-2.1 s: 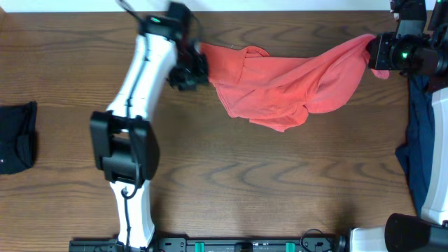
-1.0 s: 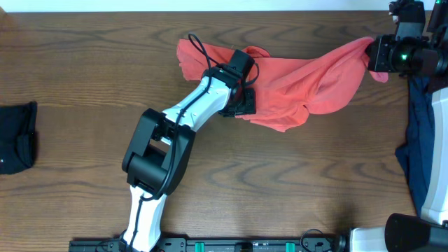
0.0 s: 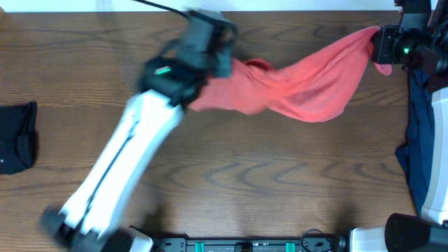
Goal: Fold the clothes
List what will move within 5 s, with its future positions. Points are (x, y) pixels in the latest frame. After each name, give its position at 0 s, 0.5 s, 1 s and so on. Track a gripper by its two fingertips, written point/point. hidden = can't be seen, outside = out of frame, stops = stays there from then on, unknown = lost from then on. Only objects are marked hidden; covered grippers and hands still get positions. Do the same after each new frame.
red T-shirt: (290, 80) (270, 56) (281, 67) (278, 60) (258, 31) (238, 1) (251, 34) (253, 66) (252, 76) (249, 88) (250, 100)
robot's left gripper: (212, 50)/(213, 50) (132, 25)/(133, 25) (127, 16)/(128, 16) (115, 9)/(116, 9) outside outside (127, 9)/(128, 8) (136, 47)/(137, 47) (146, 58)/(147, 58) (151, 101)/(151, 100) (159, 160)/(160, 160)
robot's right gripper: (374, 35)/(374, 35) (432, 9)/(432, 9) outside outside outside outside (385, 13)/(385, 13) (358, 43)/(358, 43) (354, 65)/(354, 65) (352, 104)/(352, 104) (343, 131)/(343, 131)

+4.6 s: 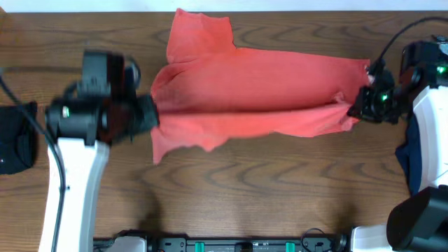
red T-shirt: (249, 91) (250, 102) (251, 111) (252, 113) (252, 114) (253, 117) stops
robot's left gripper: (150, 119)/(151, 118) (159, 159)/(160, 159) (160, 155)/(161, 155) (160, 153)/(161, 153) (162, 155)/(164, 154) (164, 157)/(171, 154) (167, 159)/(180, 154) (167, 159)/(180, 153) (173, 137)/(189, 131) (175, 78)/(195, 73) (145, 38)/(174, 34)
robot's right gripper: (348, 113)/(348, 113) (342, 135)/(342, 135) (332, 171)/(332, 171) (333, 186)/(333, 186) (346, 182)/(346, 182) (341, 186)/(341, 186) (331, 170)/(348, 183) (338, 125)/(367, 143) (339, 103)/(369, 118) (349, 79)/(381, 89) (352, 85)/(378, 99)

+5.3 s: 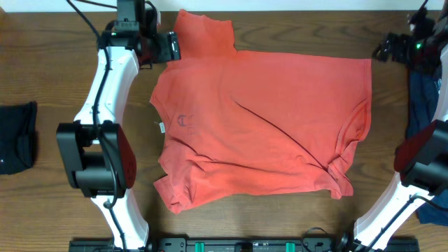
robot's left gripper: (152, 54)/(179, 49) (156, 57)/(183, 53) (157, 59)/(184, 55) (158, 60)/(184, 55) (158, 62)/(185, 57) (161, 56)/(181, 52) (168, 68)/(193, 61) (151, 56)/(174, 45) (171, 59)/(192, 49) (183, 56)/(184, 55) (183, 56)/(184, 56)
robot's right gripper: (375, 52)/(407, 62) (367, 68)/(395, 76) (371, 66)/(394, 71) (359, 68)/(379, 71) (348, 63)/(367, 64) (362, 65)/(362, 65) stops

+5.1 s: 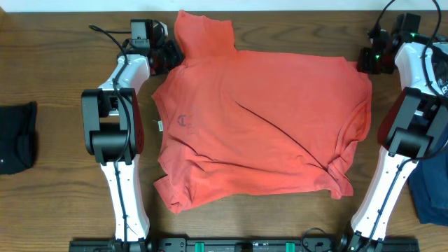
red T-shirt: (253, 120) (255, 120) (255, 111) (255, 101) (253, 104) (252, 112) (252, 117) (252, 122) (252, 127) (250, 123) (249, 119)
robot's left gripper: (183, 56)/(184, 56) (177, 32)/(178, 31) (172, 21)/(173, 21) (159, 13)/(160, 12) (161, 25)/(162, 24) (160, 34)/(161, 34) (158, 47)/(159, 47) (160, 74)/(160, 74) (159, 95)/(160, 95) (159, 92)/(160, 92) (154, 65)/(154, 65)
robot's right gripper: (359, 66)/(359, 66) (366, 52)/(366, 52) (375, 36)/(375, 36) (393, 32)/(393, 32) (388, 44)/(388, 44) (385, 50)/(385, 50) (388, 48)/(388, 48) (382, 62)/(382, 62) (399, 78)/(399, 78) (363, 90)/(363, 90) (364, 59)/(364, 59)

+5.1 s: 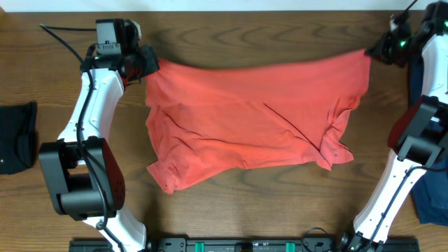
red T-shirt: (249, 118) (247, 104) (244, 106) (242, 112) (242, 116) stops
robot's left gripper: (152, 60)/(153, 60) (141, 40)/(142, 39) (136, 42)/(137, 41) (138, 54)/(139, 53) (140, 64)/(141, 64) (142, 78)/(143, 78) (147, 98)/(148, 97) (139, 100)/(155, 93) (135, 68)/(146, 64) (132, 82)/(139, 80) (147, 120)/(155, 119)
robot's right gripper: (369, 48)/(369, 48) (373, 30)/(373, 30) (362, 34)/(362, 34) (364, 41)/(364, 41) (372, 55)/(372, 55) (362, 77)/(362, 77) (355, 92)/(355, 92) (345, 85)/(365, 98) (361, 49)/(385, 60) (368, 39)/(396, 48) (324, 51)/(357, 53)

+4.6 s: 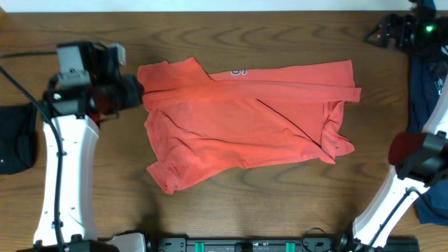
robot's left gripper: (137, 92)/(144, 90) (146, 120)/(154, 118) (152, 131)/(160, 130) (160, 146)/(169, 144) (161, 150)/(170, 148) (161, 151)/(170, 148) (161, 153)/(171, 150) (161, 153)/(171, 151) (156, 171)/(172, 166) (162, 183)/(178, 177) (175, 165)/(176, 165)
robot's right gripper: (363, 38)/(392, 45) (322, 58)/(356, 61) (317, 128)/(349, 134) (329, 139)/(356, 156) (337, 140)/(356, 157) (349, 146)/(358, 157) (349, 145)/(357, 156) (351, 148)/(351, 148) stops

